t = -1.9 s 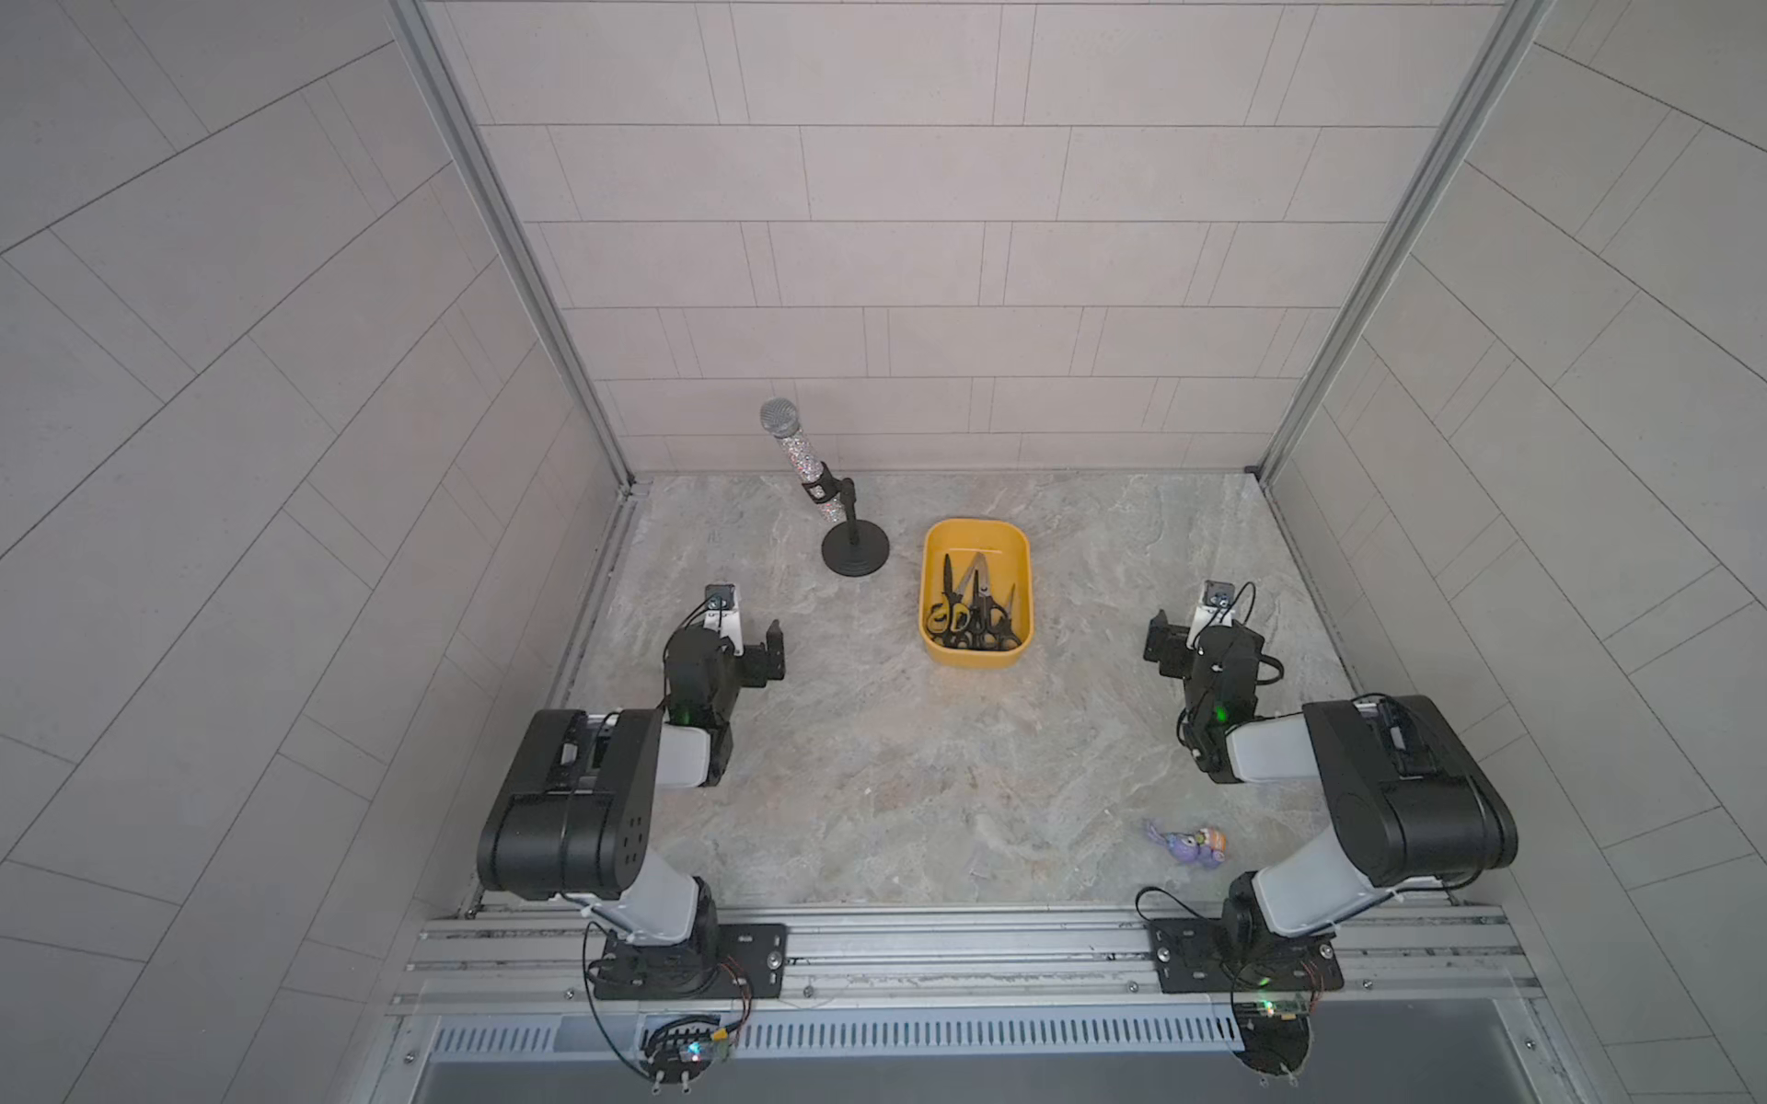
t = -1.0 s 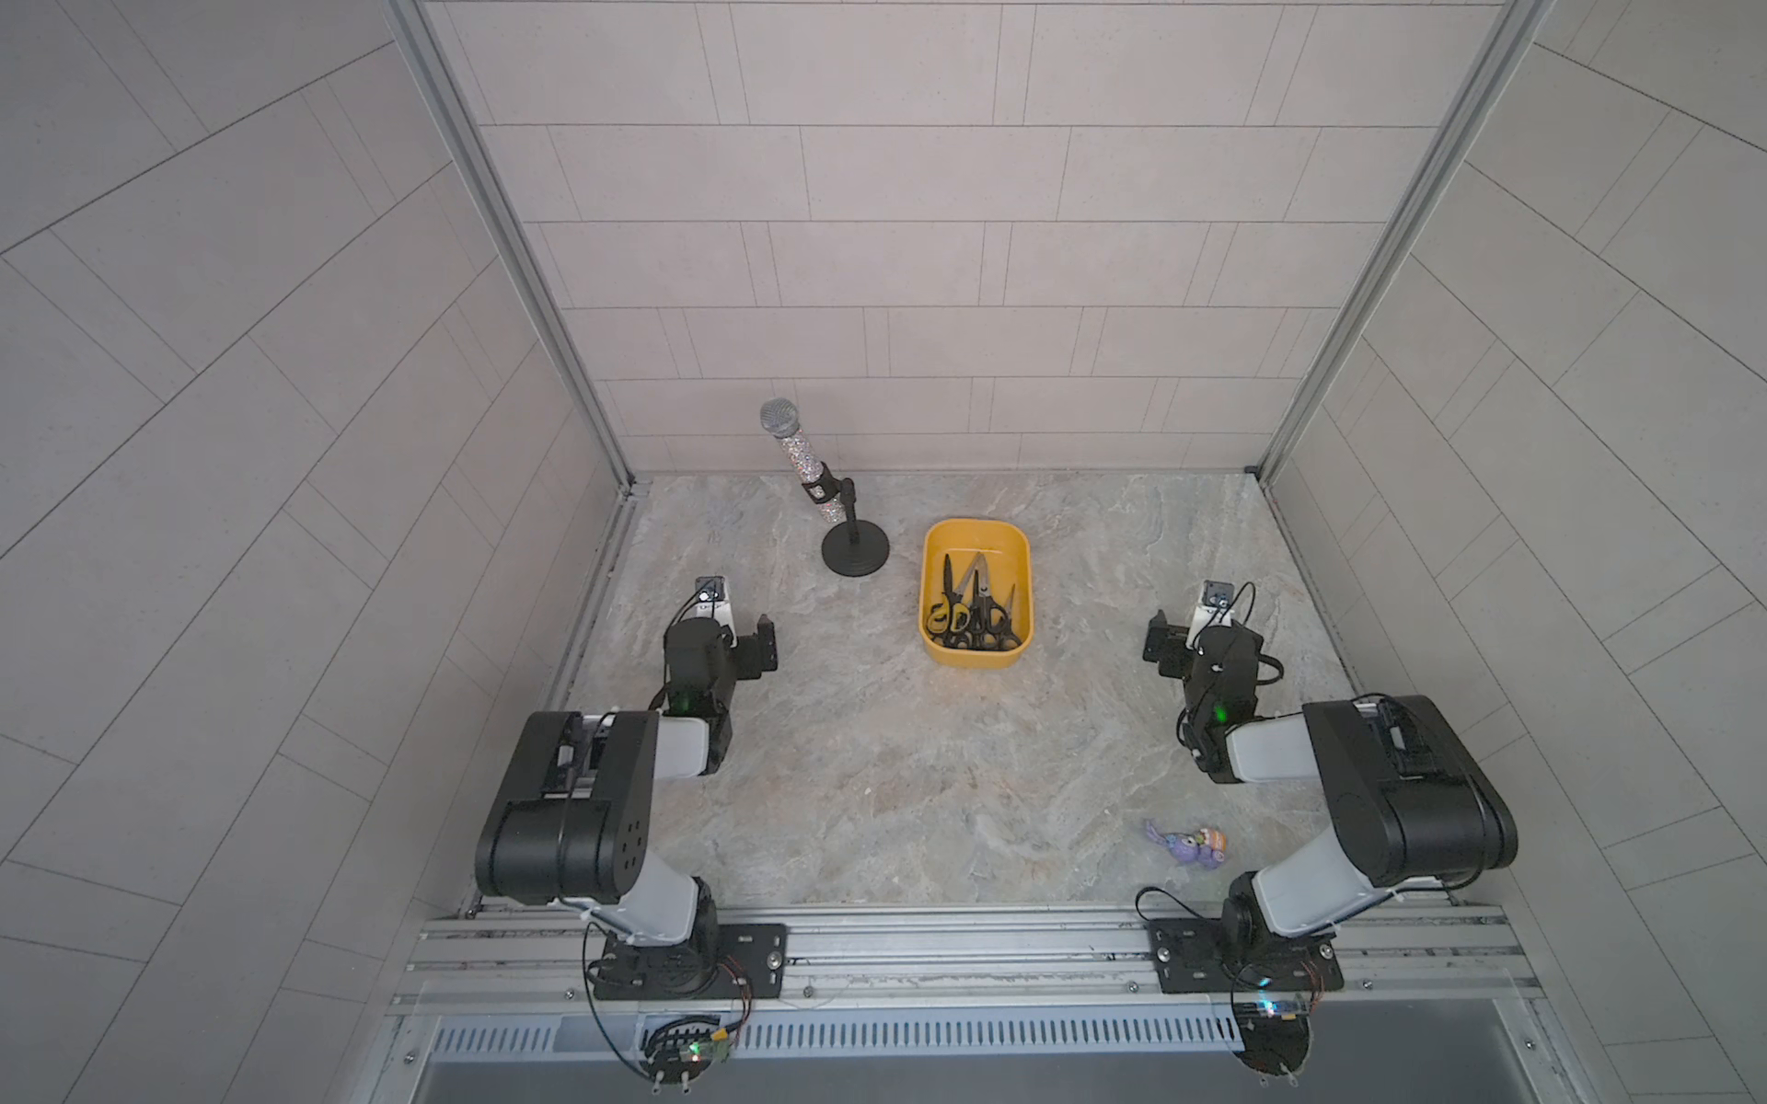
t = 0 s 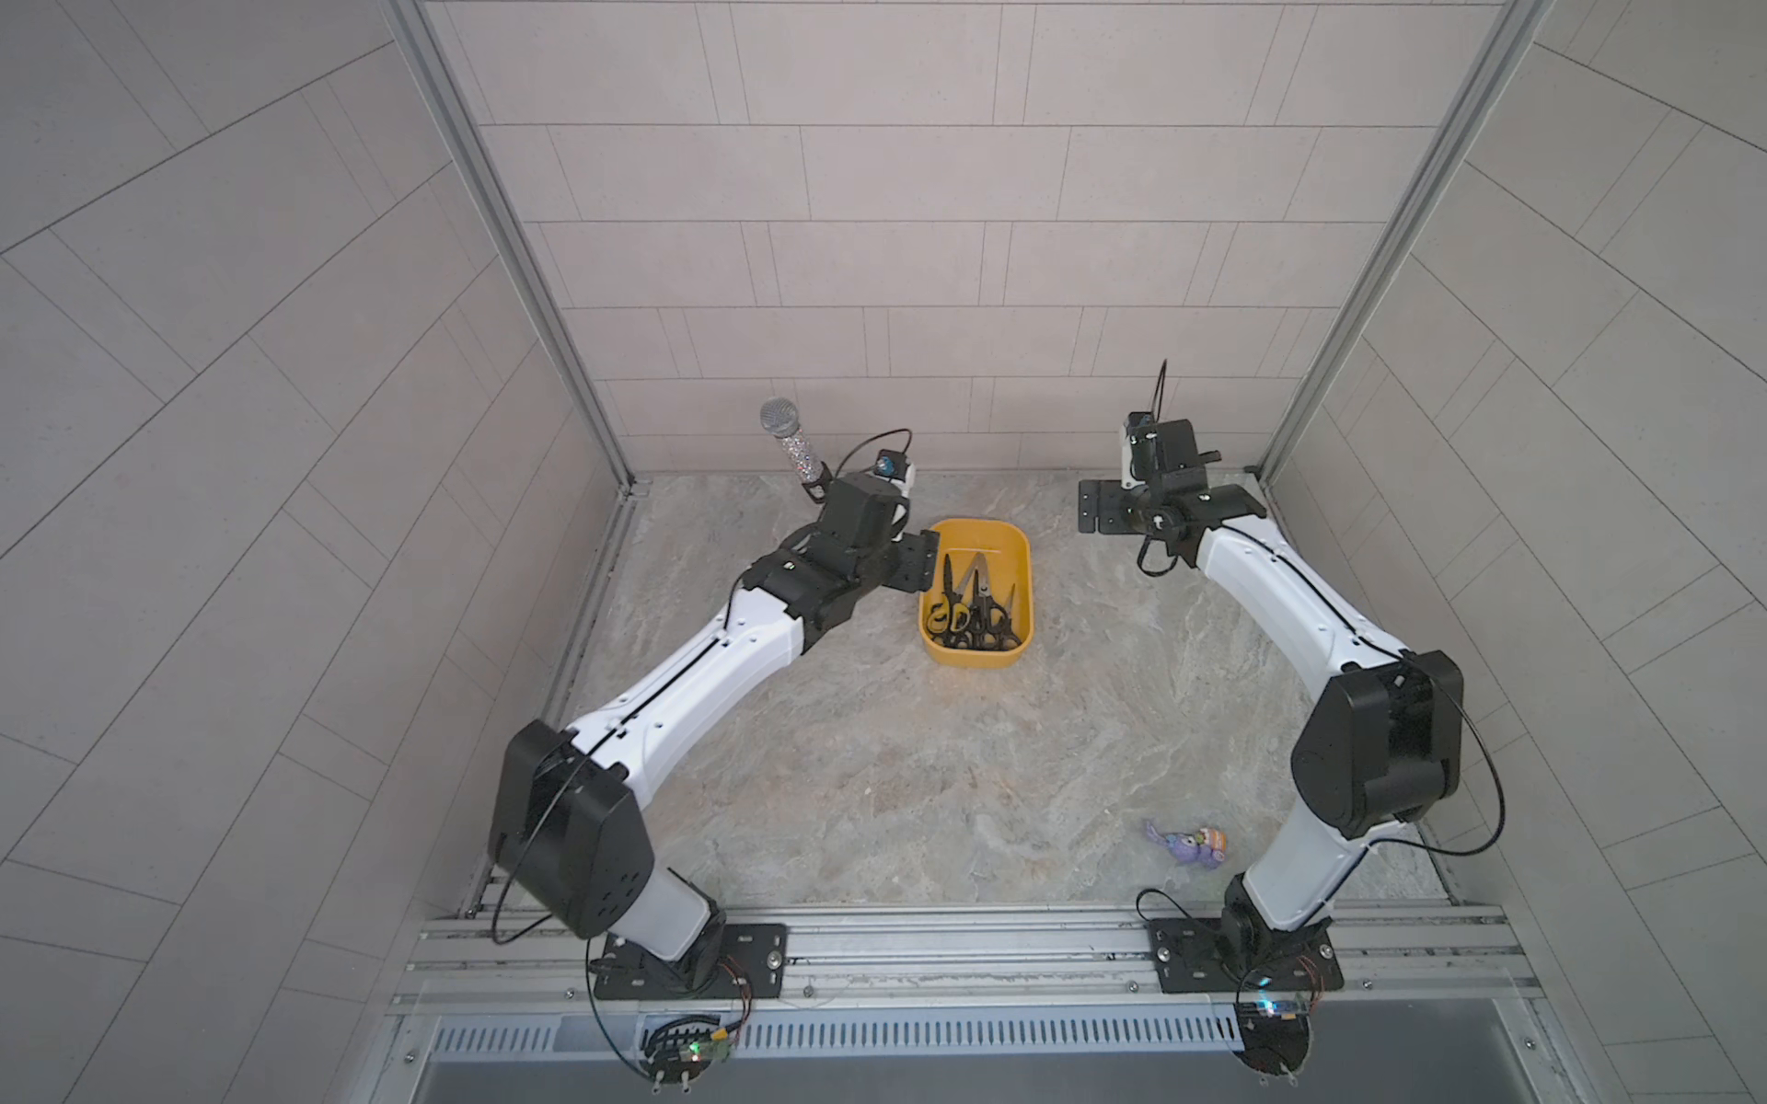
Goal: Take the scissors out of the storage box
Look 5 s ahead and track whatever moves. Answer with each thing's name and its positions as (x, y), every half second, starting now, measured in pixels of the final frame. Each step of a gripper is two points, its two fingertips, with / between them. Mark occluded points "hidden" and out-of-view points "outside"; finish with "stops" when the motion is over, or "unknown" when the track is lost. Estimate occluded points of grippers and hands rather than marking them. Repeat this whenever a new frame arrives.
left gripper: (881, 577)/(908, 577) (927, 595)/(952, 595) (940, 614)/(965, 617) (939, 620)/(964, 623) (941, 621)/(955, 624) (941, 621)/(955, 624) (941, 599)/(964, 599) (943, 608)/(966, 609) stops

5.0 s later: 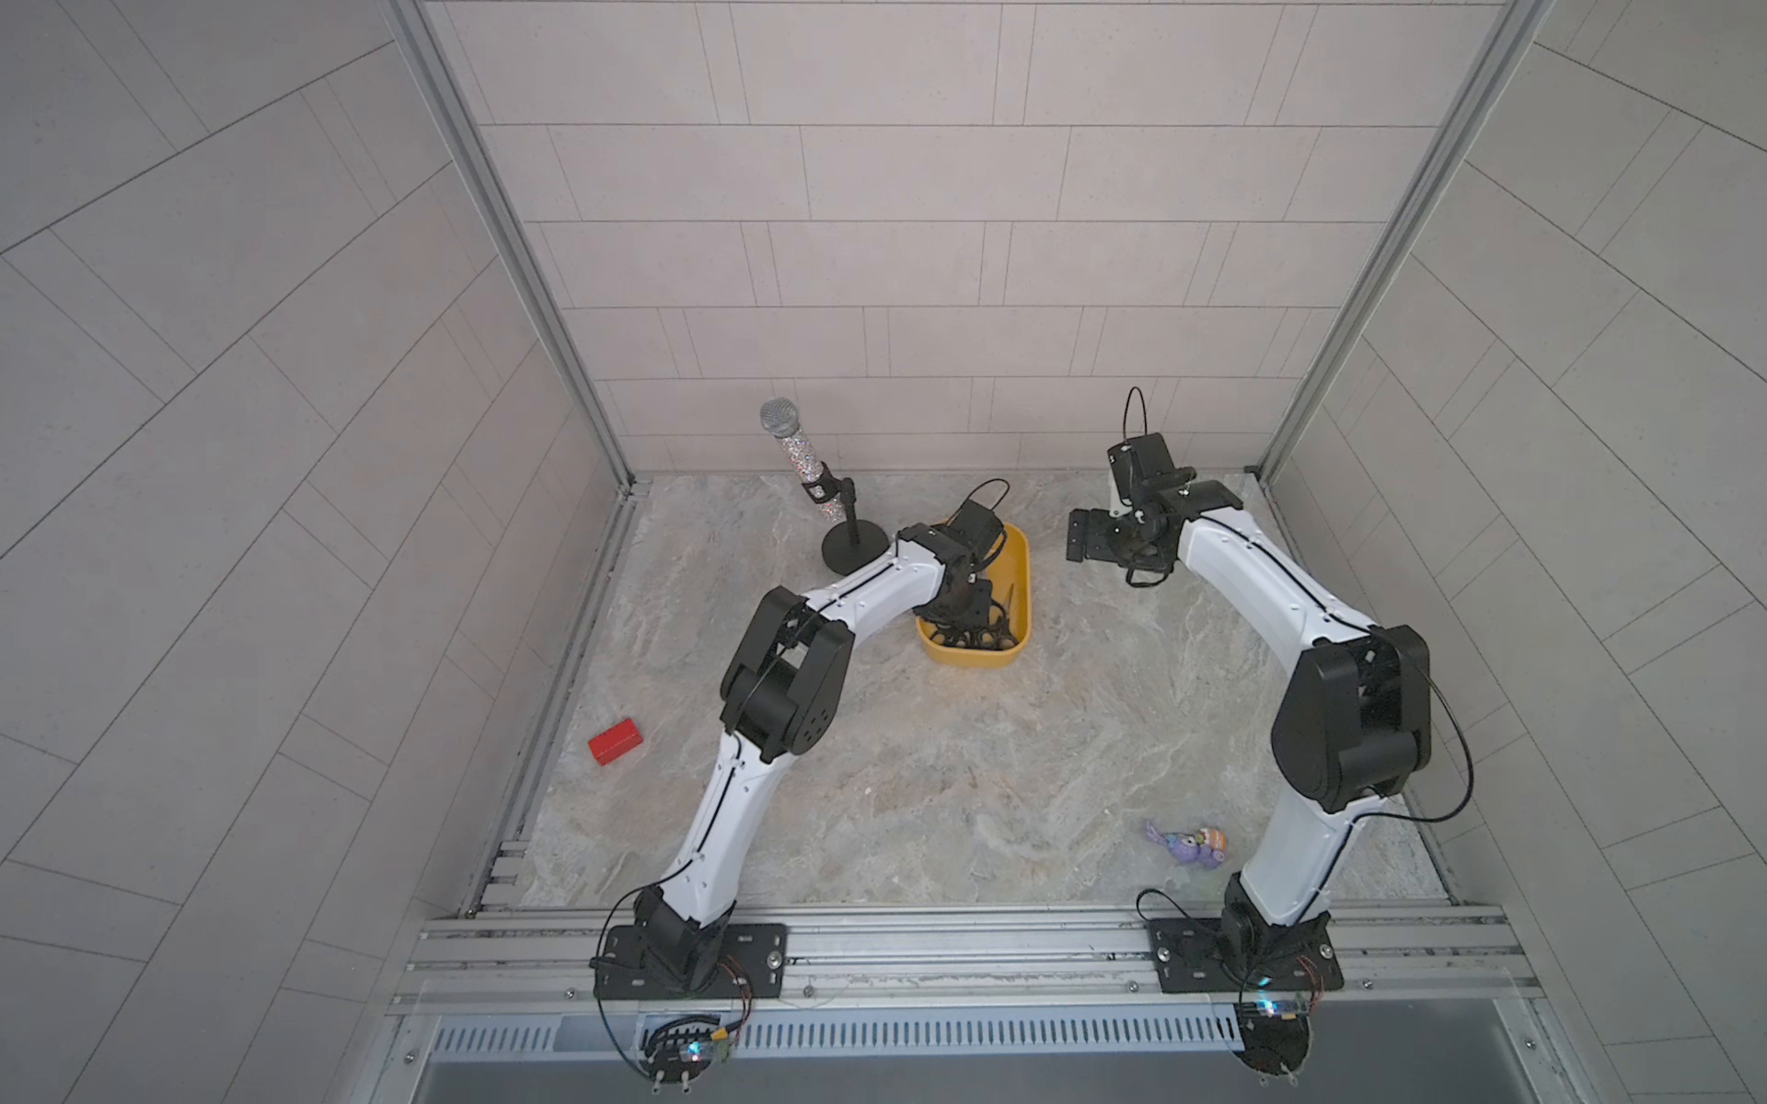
left gripper: (950, 618)/(961, 621) (950, 607)/(961, 610) (893, 629)/(904, 632) (828, 701)/(839, 703) (801, 740)/(812, 740) (797, 740)/(809, 740) (790, 740)/(817, 740) (844, 651)/(871, 651) (930, 610)/(955, 612) (961, 614)/(983, 617) (972, 622)/(992, 625)
right gripper: (1099, 555)/(1129, 558) (1099, 555)/(1129, 558) (1090, 563)/(1120, 566) (1064, 575)/(1095, 575) (1057, 582)/(1088, 582) (1052, 577)/(1082, 577) (1052, 580)/(1082, 580) (1064, 575)/(1095, 575) (1090, 578)/(1120, 580) stops

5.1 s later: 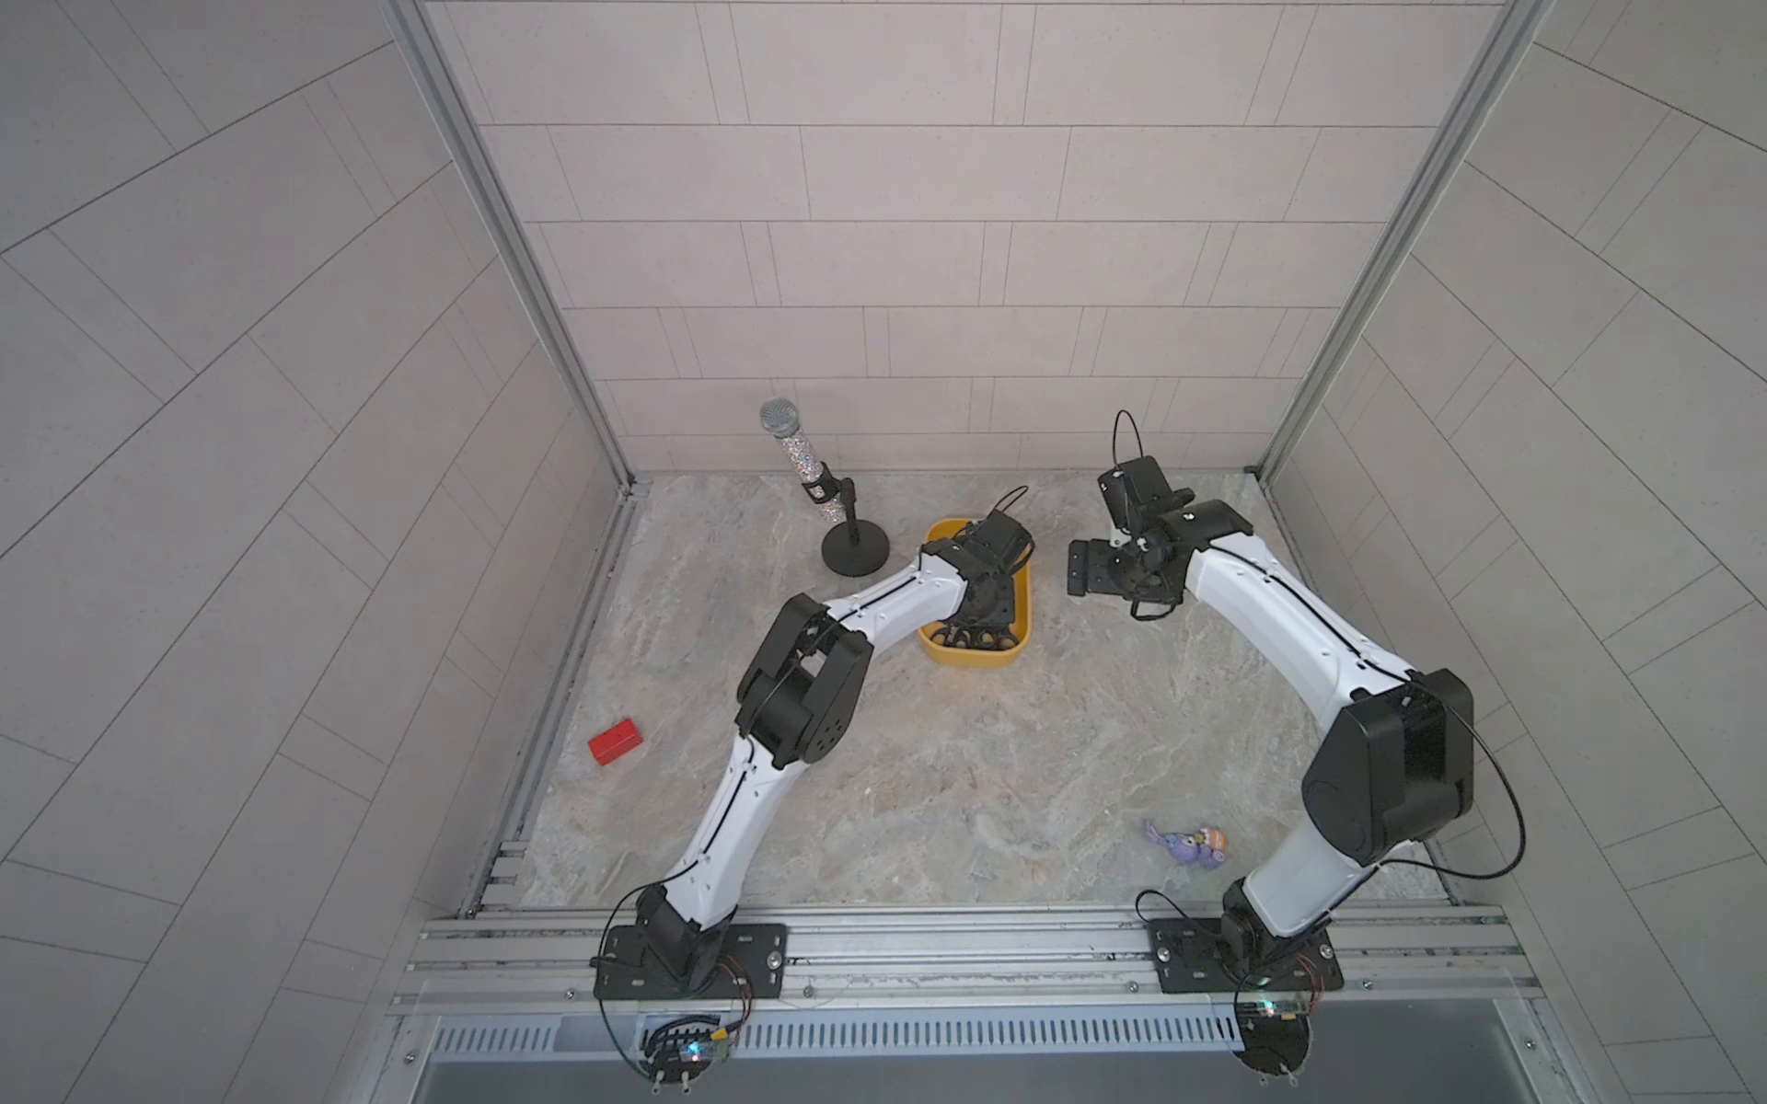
left gripper: (975, 624)/(994, 627) (979, 628)/(992, 630) (978, 624)/(990, 627) (968, 607)/(980, 609) (942, 620)/(953, 622) (909, 664)/(920, 665) (876, 709)/(887, 709) (867, 733)/(879, 733) (867, 737)/(882, 737) (889, 705)/(908, 706) (917, 664)/(939, 667)
right gripper: (1102, 585)/(1132, 588) (1102, 585)/(1132, 588) (1103, 583)/(1134, 586) (1104, 581)/(1135, 584) (1100, 580)/(1130, 582) (1088, 580)/(1118, 582) (1076, 580)/(1107, 582) stops

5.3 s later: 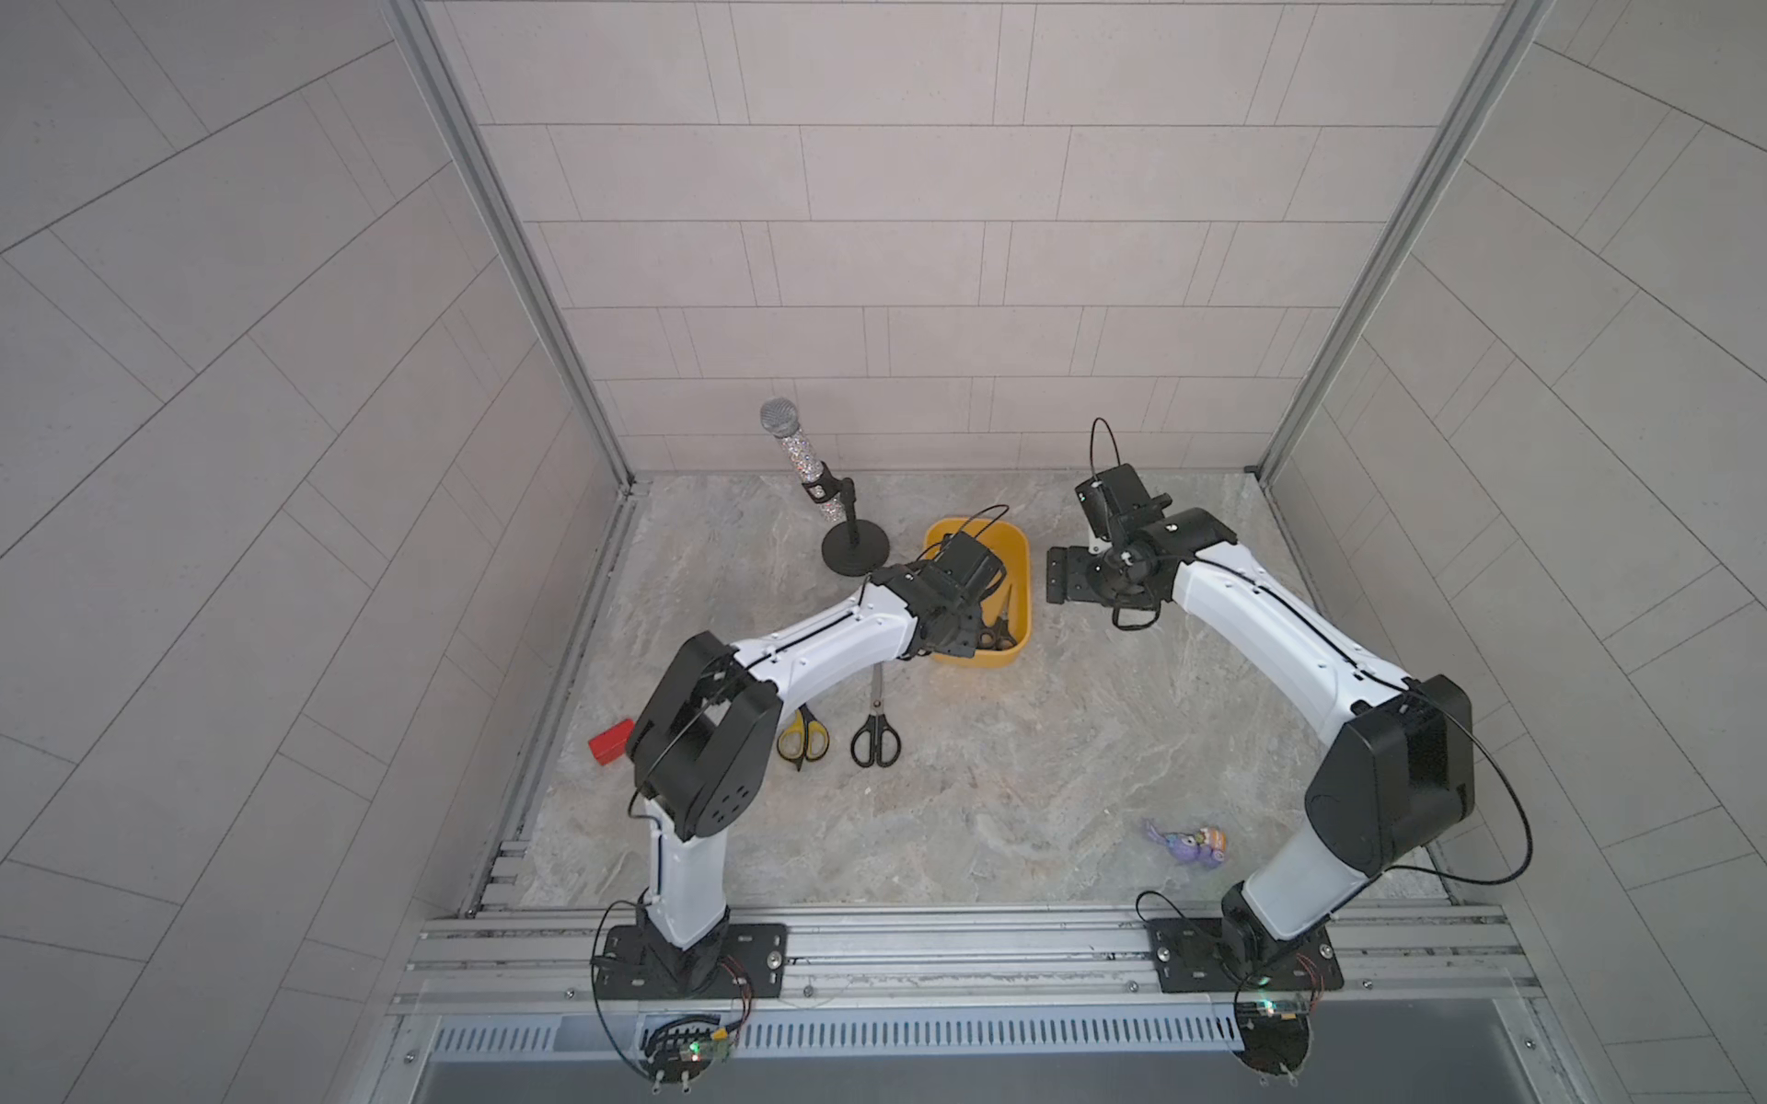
left gripper: (933, 640)/(958, 643) (941, 618)/(966, 621) stops

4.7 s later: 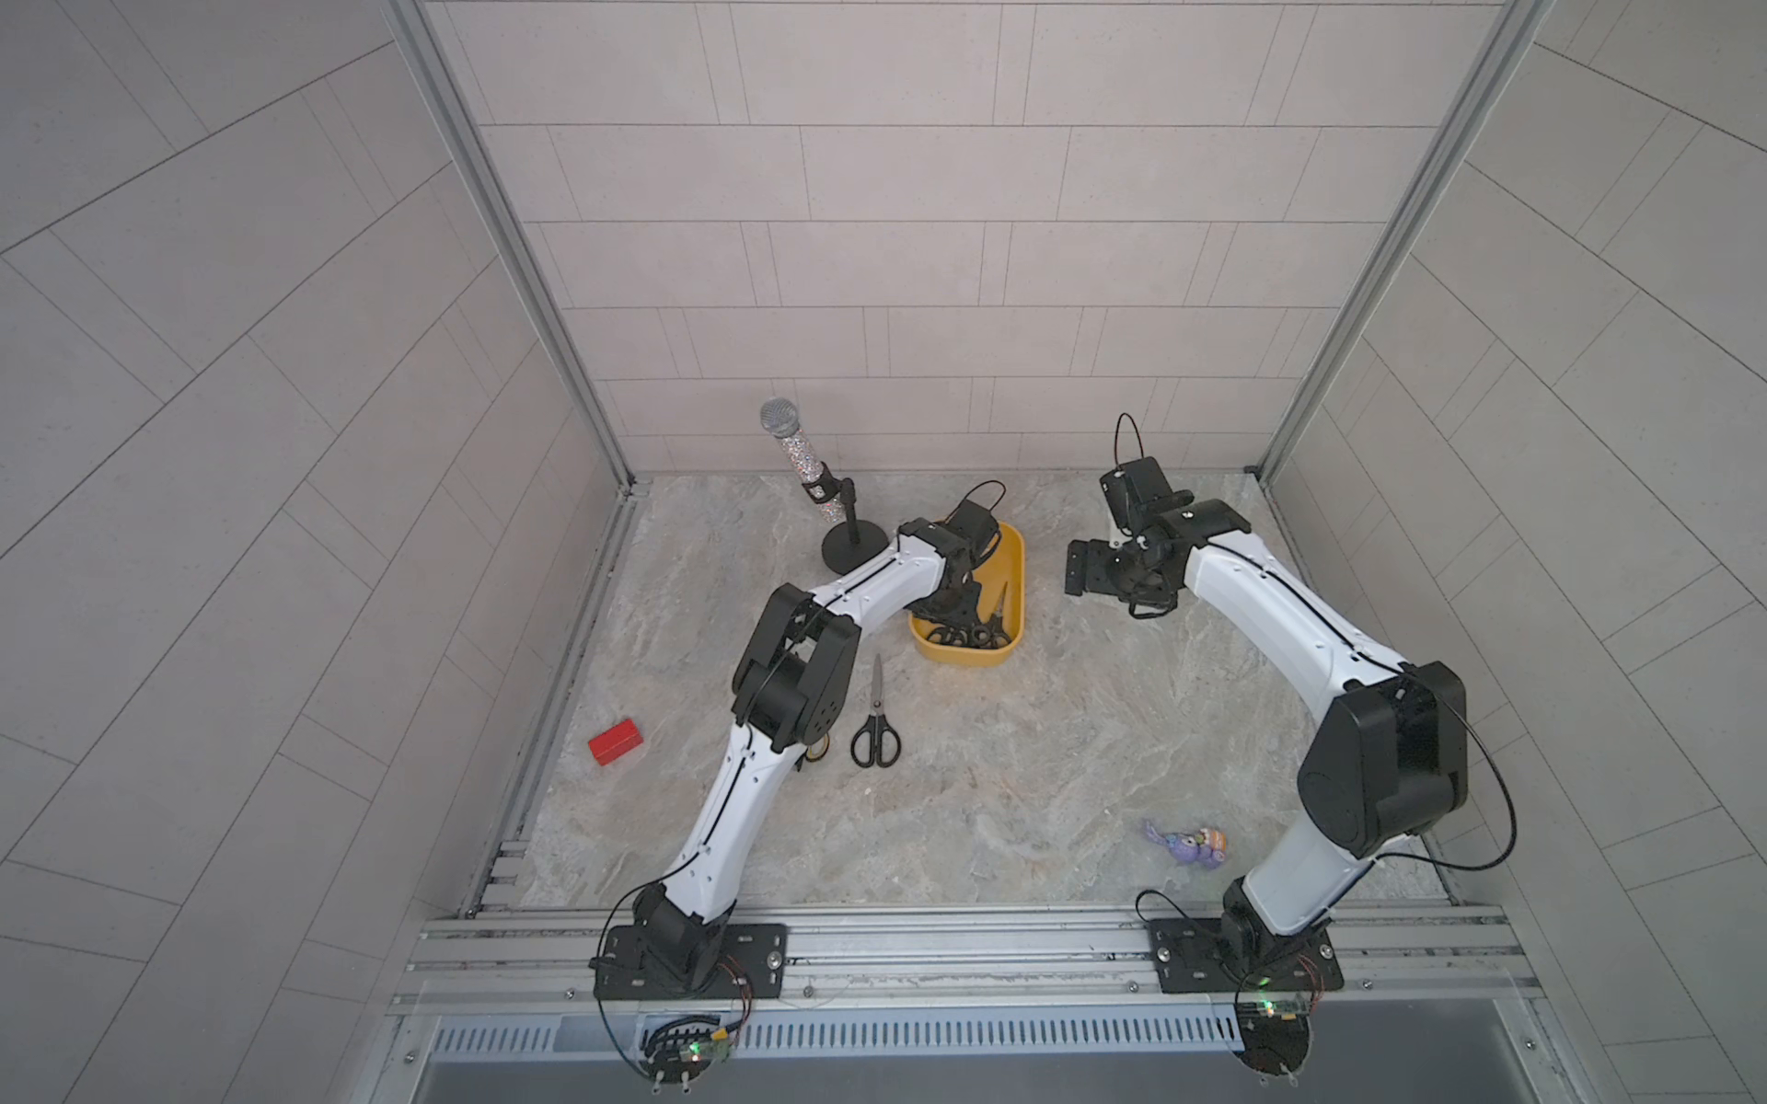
left gripper: (936, 613)/(955, 618) (939, 610)/(950, 613) (939, 610)/(950, 613) (953, 608)/(962, 611) (961, 622)/(969, 625) (958, 660)/(966, 663) (944, 704)/(953, 707) (936, 748)/(944, 751) stops

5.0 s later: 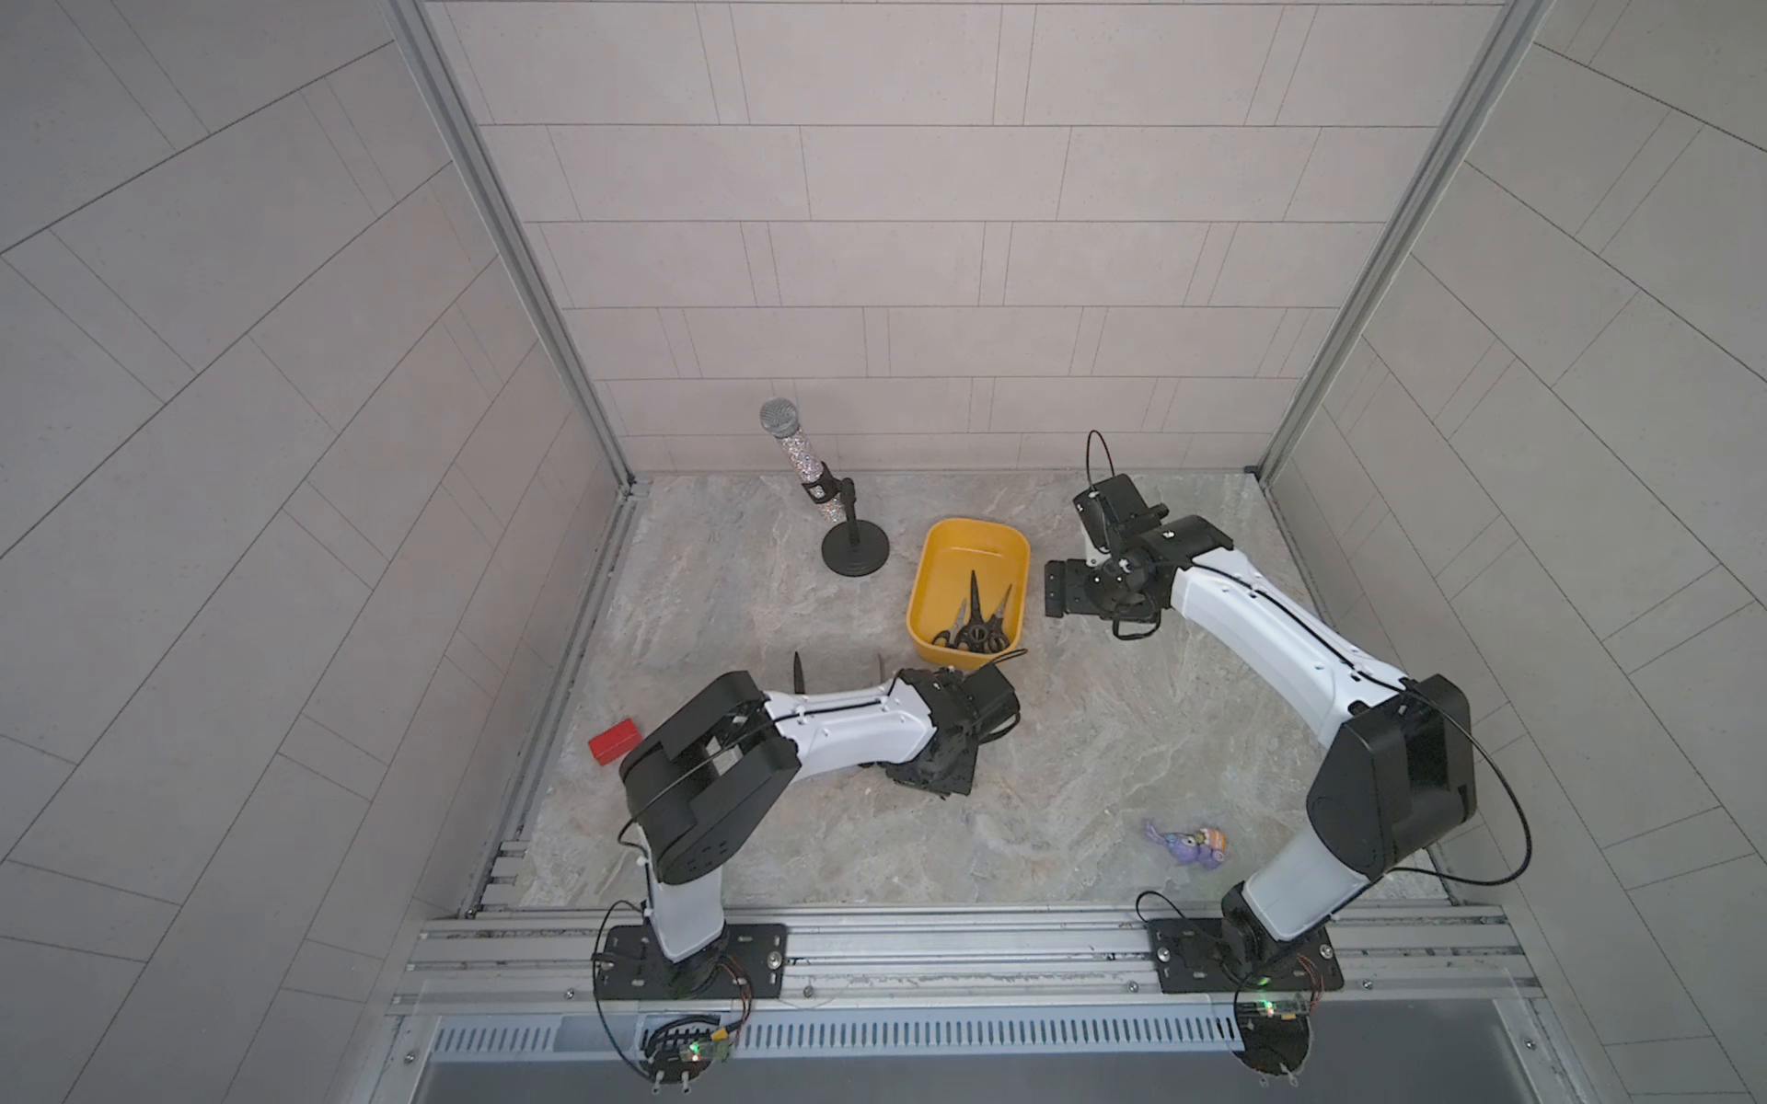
left gripper: (933, 762)/(941, 765) (936, 745)/(944, 748) (928, 740)/(950, 742) (928, 702)/(952, 705) (928, 654)/(953, 657) (934, 624)/(958, 627) (938, 624)/(960, 629) (939, 617)/(961, 622) (940, 595)/(962, 601) (949, 583)/(971, 588) (957, 598)/(980, 604)
right gripper: (1079, 602)/(1110, 604) (1079, 602)/(1110, 604) (1079, 602)/(1110, 604) (1052, 586)/(1082, 587) (1026, 573)/(1056, 575) (1043, 561)/(1073, 567) (1069, 565)/(1097, 573) (1074, 563)/(1102, 571) (1076, 563)/(1104, 571) (1086, 563)/(1114, 571) (1093, 563)/(1121, 571)

